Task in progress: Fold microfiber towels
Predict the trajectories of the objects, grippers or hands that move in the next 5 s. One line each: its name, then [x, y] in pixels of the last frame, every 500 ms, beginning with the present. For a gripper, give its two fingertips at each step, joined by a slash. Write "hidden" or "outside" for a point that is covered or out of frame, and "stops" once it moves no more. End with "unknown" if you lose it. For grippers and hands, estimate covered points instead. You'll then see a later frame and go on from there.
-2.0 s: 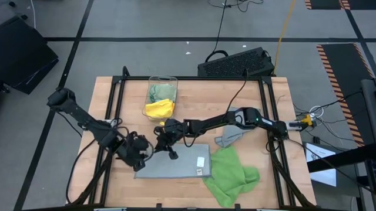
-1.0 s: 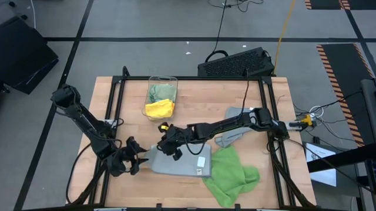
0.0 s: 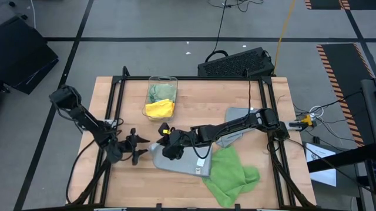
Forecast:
robot's left gripper: [151, 142]/[151, 150] [153, 147]/[153, 147] [151, 144]/[151, 144] [149, 144]/[149, 144] [149, 144]/[149, 144] [148, 144]/[148, 144] [148, 144]/[148, 144] [147, 143]/[147, 144] [147, 144]/[147, 144] [150, 150]/[150, 150] [147, 166]/[147, 166]
robot's right gripper: [158, 142]/[158, 142] [157, 141]/[157, 140] [161, 142]/[160, 136] [161, 135]/[159, 125] [160, 134]/[158, 124] [158, 132]/[157, 128] [161, 137]/[161, 135] [159, 135]/[160, 127] [157, 135]/[157, 129] [158, 135]/[158, 135] [173, 161]/[173, 161]

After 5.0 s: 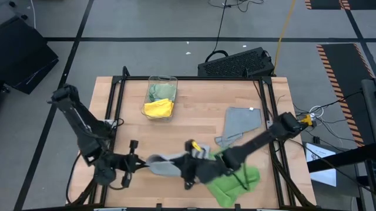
light gray microfiber towel: [177, 161] [166, 161] [186, 162] [194, 153] [193, 147] [193, 146] [192, 149] [186, 158] [176, 179] [187, 156] [185, 154]
robot's left gripper: [147, 166]/[147, 167] [143, 155]/[142, 155] [143, 144]/[143, 145] [161, 136]/[162, 142] [176, 133]/[182, 145] [177, 126]/[184, 134] [173, 133]/[177, 137] [166, 149]/[166, 149] [163, 168]/[163, 168] [176, 129]/[176, 129] [173, 136]/[173, 136]
robot's right gripper: [171, 160]/[171, 159] [184, 156]/[184, 156] [192, 143]/[192, 142] [189, 130]/[189, 129] [187, 116]/[187, 116] [186, 116]/[187, 116] [187, 120]/[187, 120] [186, 149]/[187, 149] [196, 168]/[196, 167] [196, 131]/[196, 131] [196, 139]/[196, 139]

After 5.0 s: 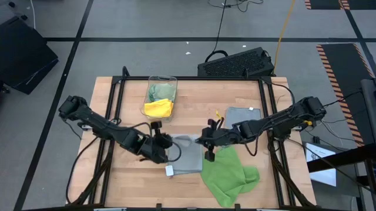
robot's left gripper: [173, 137]/[173, 137] [174, 153]/[174, 153] [172, 160]/[172, 160] [175, 164]/[175, 164] [174, 167]/[174, 171] [180, 153]/[181, 164] [178, 133]/[180, 142] [174, 135]/[177, 143] [172, 140]/[173, 145] [171, 143]/[171, 144] [172, 143]/[172, 143]
robot's right gripper: [195, 141]/[195, 141] [197, 150]/[197, 150] [196, 159]/[196, 159] [198, 161]/[198, 161] [200, 168]/[199, 165] [197, 159]/[197, 153] [197, 138]/[200, 133] [196, 142]/[199, 136] [197, 141]/[197, 141] [195, 139]/[195, 139] [194, 136]/[194, 136]

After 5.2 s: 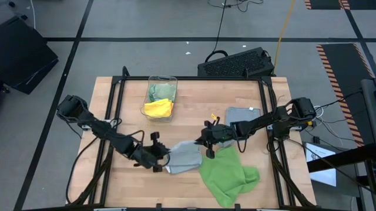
light gray microfiber towel: [184, 157] [185, 161] [185, 162] [185, 162] [185, 162] [185, 162] [181, 155] [176, 144] [172, 120] [161, 92] [161, 92]
robot's left gripper: [171, 150]/[171, 151] [173, 163]/[173, 164] [172, 167]/[172, 169] [176, 157]/[176, 168] [176, 149]/[179, 158] [174, 155]/[176, 162] [174, 160]/[174, 161] [171, 141]/[171, 141] [167, 114]/[167, 114] [155, 86]/[155, 87] [156, 88]/[156, 89]
robot's right gripper: [194, 143]/[194, 143] [196, 155]/[196, 155] [198, 164]/[198, 161] [197, 169]/[195, 161] [195, 170]/[195, 167] [195, 168]/[194, 165] [196, 162]/[196, 158] [204, 144]/[204, 138] [206, 142]/[206, 135] [206, 141]/[206, 135] [205, 138]/[206, 132]

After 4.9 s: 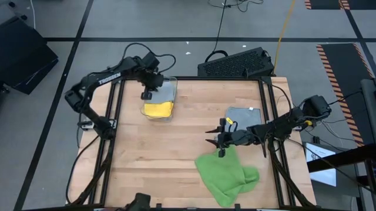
robot's left gripper: [157, 90]/[157, 91] [161, 86]/[161, 86] [160, 86]/[159, 87] [155, 75]/[156, 81] [157, 83]/[157, 85] [157, 87]/[157, 88] [162, 79]/[163, 80] [165, 82]/[166, 83] [165, 86]/[166, 87] [164, 83]/[165, 84] [166, 94]/[166, 95]
robot's right gripper: [205, 139]/[206, 133] [205, 135]/[206, 128] [204, 133]/[204, 126] [204, 132]/[205, 126] [204, 130]/[204, 124] stops

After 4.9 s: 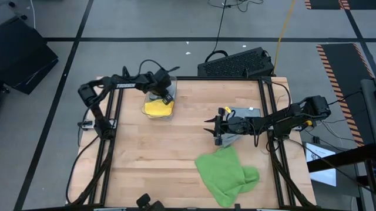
blue-gray microfiber towel: [240, 124] [240, 124] [240, 124] [240, 124] [240, 124] [239, 125] [234, 127] [216, 134] [206, 138] [205, 134] [204, 135]
robot's left gripper: [165, 94]/[166, 95] [167, 83]/[168, 84] [170, 87]/[171, 88] [170, 82]/[170, 83] [175, 100]/[175, 102] [182, 120]/[183, 121] [182, 135]/[182, 136] [187, 139]/[187, 141] [192, 135]/[194, 144] [189, 124]/[192, 130] [187, 128]/[187, 128]
robot's right gripper: [204, 128]/[204, 122] [204, 128]/[204, 122] [204, 129]/[204, 123] [205, 131]/[205, 125] [224, 136]/[226, 130] [221, 145]/[221, 137] [218, 144]/[218, 143] [207, 136]/[207, 136] [208, 132]/[208, 131] [210, 130]/[210, 129] [208, 129]/[208, 127]

